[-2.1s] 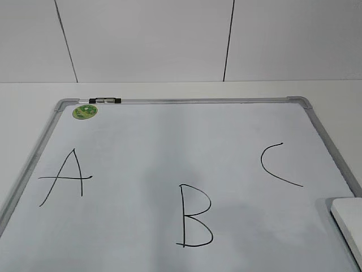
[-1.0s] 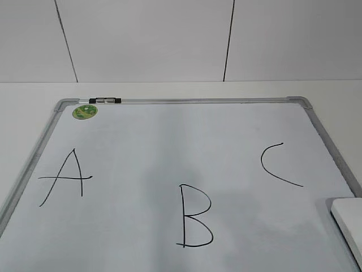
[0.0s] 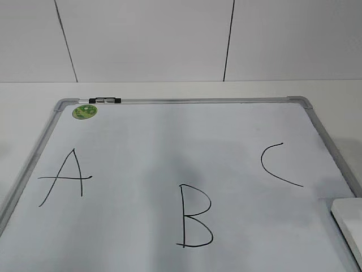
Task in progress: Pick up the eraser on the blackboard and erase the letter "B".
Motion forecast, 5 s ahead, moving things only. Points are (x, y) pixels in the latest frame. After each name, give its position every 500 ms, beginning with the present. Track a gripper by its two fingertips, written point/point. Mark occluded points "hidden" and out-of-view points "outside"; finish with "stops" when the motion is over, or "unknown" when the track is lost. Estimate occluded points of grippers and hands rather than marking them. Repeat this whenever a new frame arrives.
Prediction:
robot's left gripper: outside outside outside (40, 137)/(52, 139) (49, 142)/(61, 144) (54, 153)/(65, 154) (55, 156)/(65, 157) stops

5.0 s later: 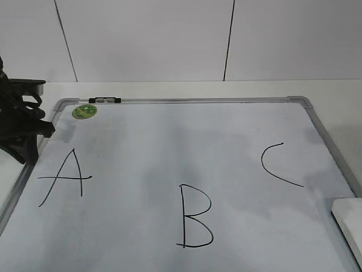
robot's right gripper: outside outside outside outside outside outside (353, 236)/outside (350, 230)/outside (352, 232)/outside (352, 232)/outside (349, 230)/outside

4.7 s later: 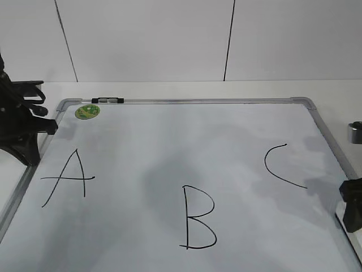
robot's right gripper: (351, 232)/outside (350, 232)/outside (355, 225)/outside (361, 220)/outside outside outside outside (360, 250)/outside (356, 248)/outside stops

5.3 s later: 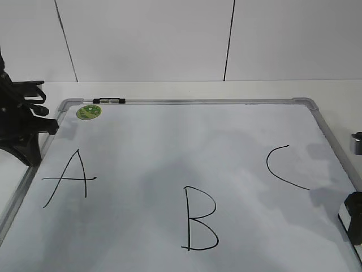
white rectangular eraser: (361, 235) (361, 235) (361, 235) (361, 233) (360, 204) (317, 205) (252, 197) (229, 198) (206, 210) (177, 236) (183, 224)
robot's right gripper: (357, 245)/outside (357, 249)/outside (359, 250)/outside (360, 250)/outside (351, 208)/outside (294, 201)/(329, 200) (225, 197)/(254, 187) (217, 201)/(244, 189) (182, 224)/(208, 203) (138, 268)/(169, 242) (154, 241)/(182, 220)

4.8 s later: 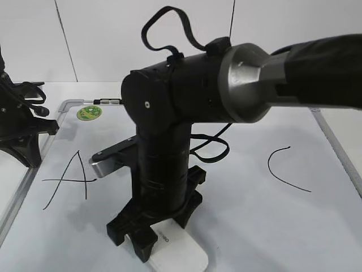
white rectangular eraser: (168, 239) (206, 201) (223, 199) (234, 204) (242, 214) (228, 227) (191, 244) (173, 236) (201, 192) (214, 182) (233, 159)
robot's right gripper: (143, 260)/(173, 234) (185, 205)/(212, 192) (201, 193)/(227, 182) (213, 191)/(242, 179) (223, 213)/(250, 200) (217, 228)/(242, 211) outside/(179, 244) (147, 256)/(175, 231) (185, 196)/(212, 187) (194, 183)/(220, 176) (203, 157)/(231, 150)

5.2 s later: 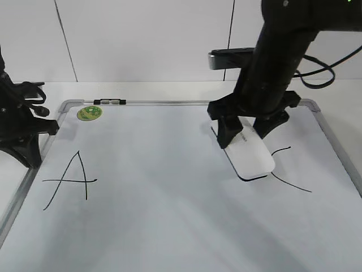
white rectangular eraser: (243, 147) (304, 127) (338, 124) (338, 137) (337, 148) (335, 153) (334, 154) (334, 157) (333, 162) stops
robot's right gripper: (222, 147)/(250, 141) (280, 122)/(310, 122) (316, 121)/(347, 121) (318, 125)/(348, 125) (317, 146)/(346, 146) (313, 152)/(341, 152) (314, 152)/(342, 152) (314, 153)/(343, 152) (313, 161)/(342, 161) (314, 162)/(342, 162) (313, 163)/(348, 162)

